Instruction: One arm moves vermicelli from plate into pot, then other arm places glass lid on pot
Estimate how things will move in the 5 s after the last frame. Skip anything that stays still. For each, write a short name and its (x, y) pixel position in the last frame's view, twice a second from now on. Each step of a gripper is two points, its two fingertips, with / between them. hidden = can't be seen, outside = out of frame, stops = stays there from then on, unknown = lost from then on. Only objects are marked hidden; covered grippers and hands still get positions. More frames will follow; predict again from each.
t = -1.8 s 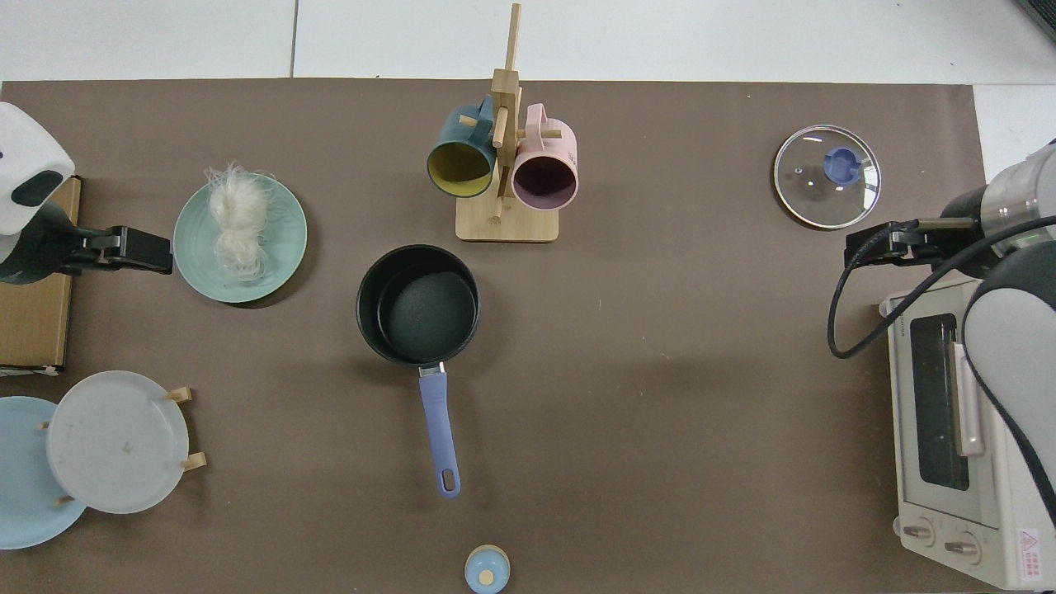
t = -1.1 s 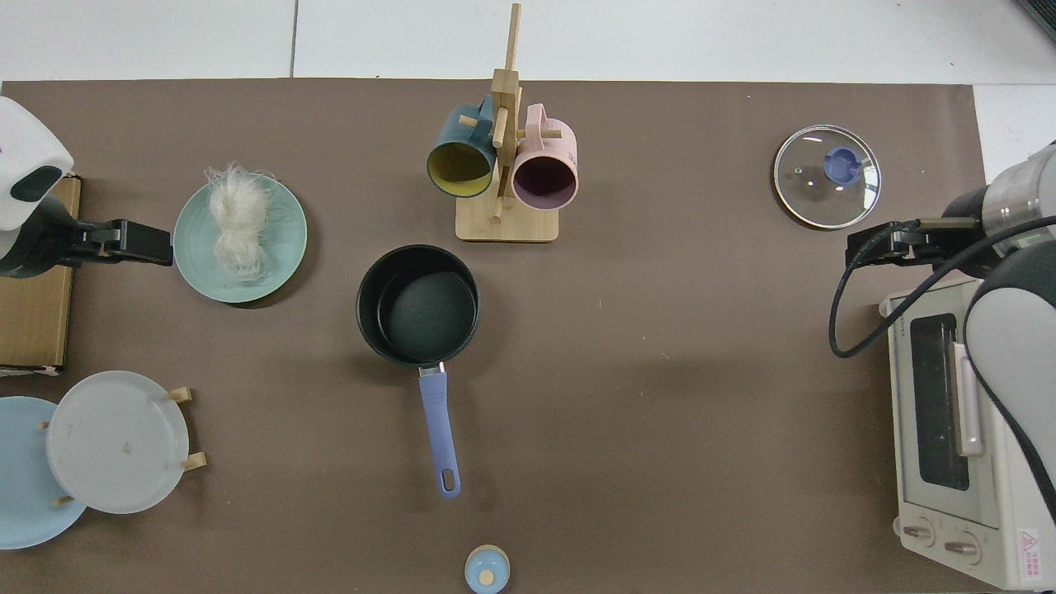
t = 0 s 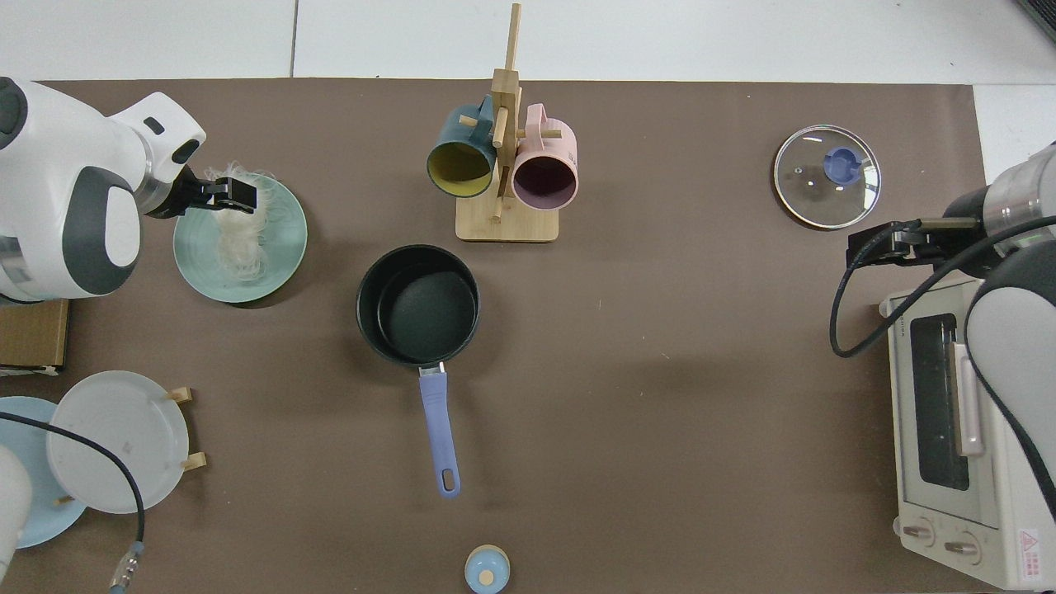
white vermicelli bundle: (239, 223) (239, 223) (239, 223) (235, 219) (212, 211) (210, 234) (297, 267) (392, 290) (413, 306) (421, 309) (427, 309)
robot's left gripper: (248, 207)/(183, 209) (266, 204)/(206, 206) (276, 220)/(219, 221) (258, 218)/(232, 218) (236, 200)/(208, 198) (213, 237)/(182, 234) (346, 256)/(316, 256) (406, 271)/(378, 272) (424, 284)/(397, 286) (429, 292)/(403, 294) (448, 305)/(422, 307)
robot's right gripper: (938, 264)/(856, 261) (942, 264)/(860, 260) (943, 264)/(861, 260) (952, 264)/(870, 258) (963, 254)/(880, 248) (936, 178)/(857, 172) (894, 153)/(829, 150) (886, 156)/(827, 151) (880, 168)/(823, 161) (867, 169)/(823, 166) (862, 167)/(826, 166)

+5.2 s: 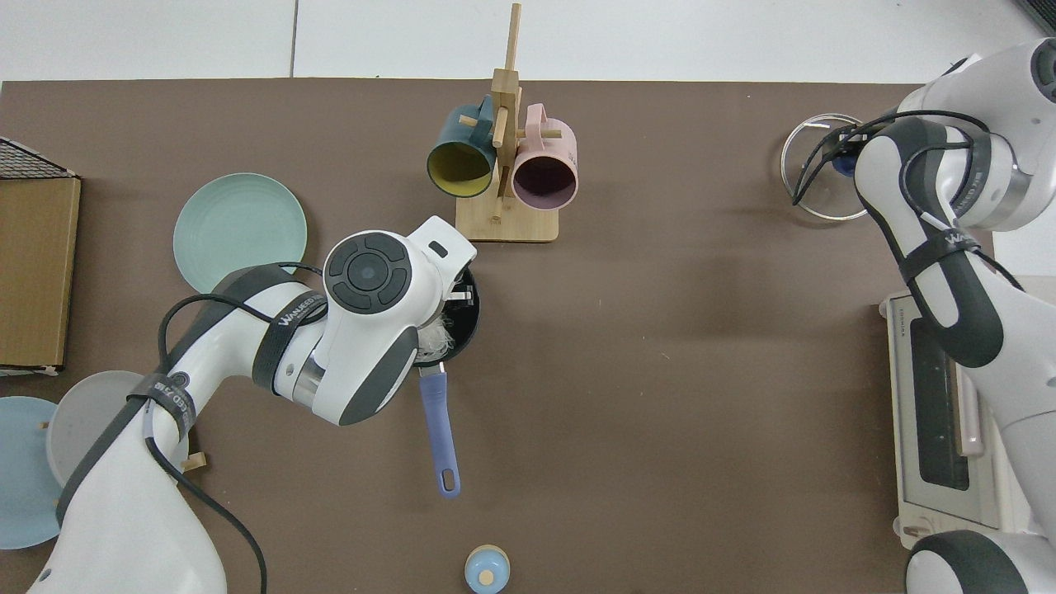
glass lid with blue knob: (833, 167) (882, 161) (839, 201) (652, 261) (495, 296) (433, 302) (422, 303) (418, 306) (416, 308) (416, 309) hidden
robot's left gripper: (444, 304)/(419, 306) (444, 293)/(396, 298) (376, 255)/(300, 266) (209, 260)/(122, 256) (151, 272)/(62, 264) (159, 271)/(73, 265) (167, 270)/(82, 265) stops
robot's right gripper: (868, 154)/(831, 153) (929, 141)/(885, 141) (926, 188)/(876, 187) (691, 247)/(637, 244) (536, 278)/(487, 276) (446, 297)/(401, 300) (439, 291)/(394, 294) (436, 296)/(394, 299) (436, 298)/(394, 302) (439, 298)/(390, 302) (456, 273)/(386, 277)

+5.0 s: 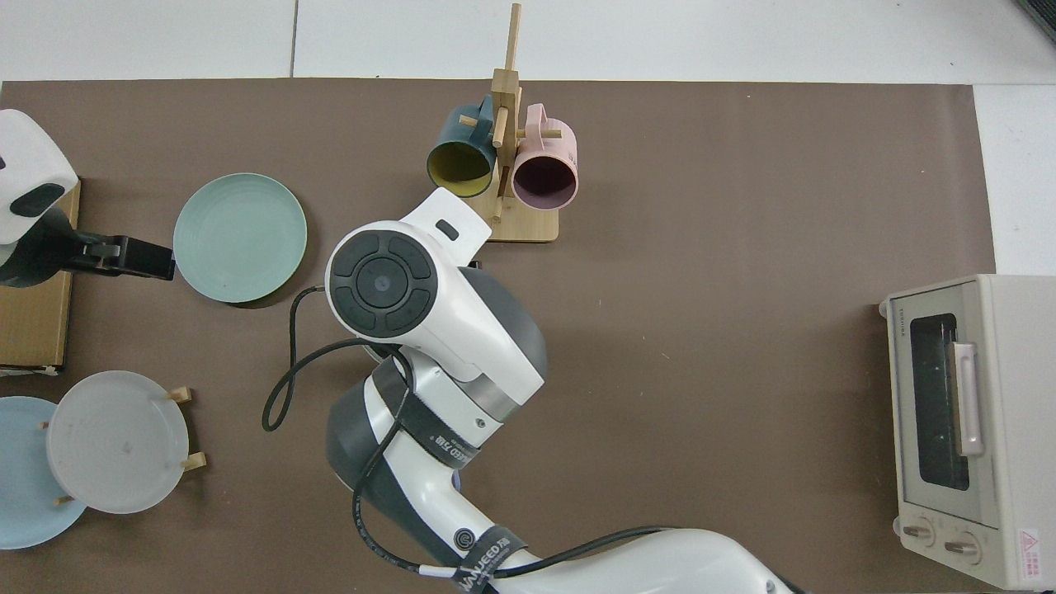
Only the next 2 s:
robot's right gripper: (456, 273)/(386, 277) (608, 225)/(526, 213) (804, 231)/(720, 221) (880, 261)/(799, 248) (917, 263)/(836, 251)

